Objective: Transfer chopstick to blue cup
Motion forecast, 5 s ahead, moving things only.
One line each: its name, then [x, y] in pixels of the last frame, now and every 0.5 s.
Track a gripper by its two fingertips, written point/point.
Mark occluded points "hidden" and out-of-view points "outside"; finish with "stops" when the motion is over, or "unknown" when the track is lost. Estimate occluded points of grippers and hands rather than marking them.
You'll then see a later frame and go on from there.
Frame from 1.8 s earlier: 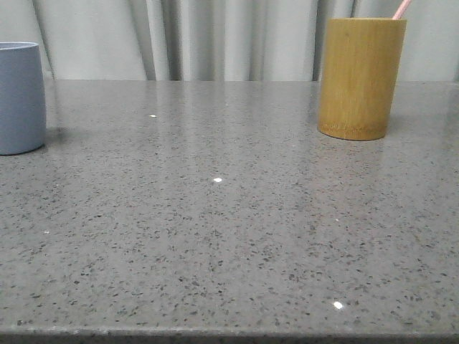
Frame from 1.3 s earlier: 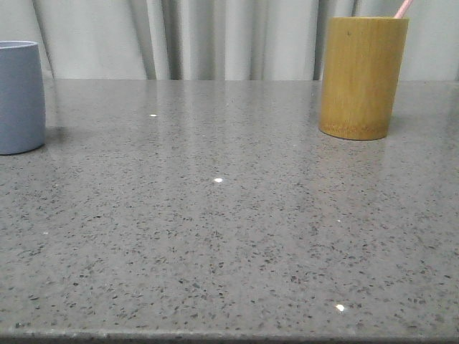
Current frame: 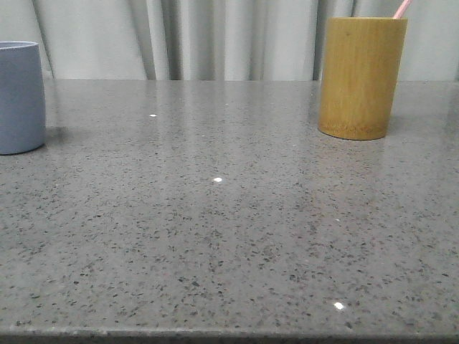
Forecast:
blue cup: [11, 98] [11, 98] [11, 98] [11, 98] [11, 98] [27, 53] [107, 45] [175, 77] [183, 89] stops
black gripper: outside outside outside outside [0, 10]/[3, 8] outside [123, 40]/[136, 37] [142, 58]/[155, 56] [147, 71]/[165, 68] [141, 78]/[171, 73] outside

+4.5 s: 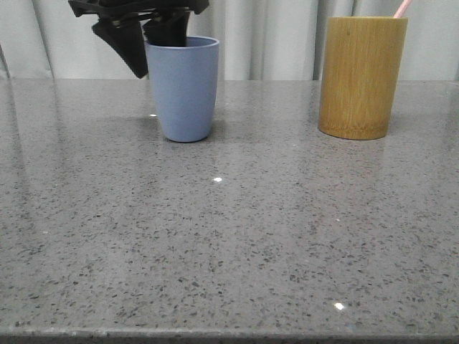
bamboo holder: [360, 78] [360, 78] [360, 78] [360, 78] [360, 78] [360, 78] [360, 78] [360, 78] [360, 78] [375, 77] [379, 77]
pink chopstick: [379, 49] [379, 49] [379, 49] [379, 49] [379, 49] [379, 49] [379, 49] [379, 49] [379, 49] [391, 44] [380, 15]

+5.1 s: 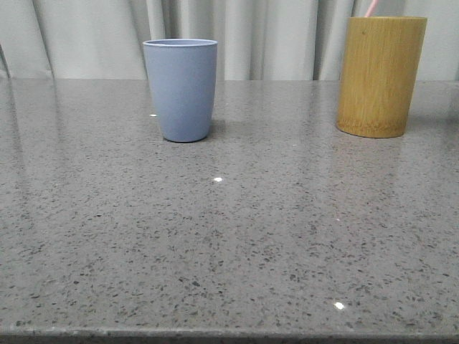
pink chopstick: [374, 3] hidden [199, 1] [197, 22] [195, 43] [194, 55] stops

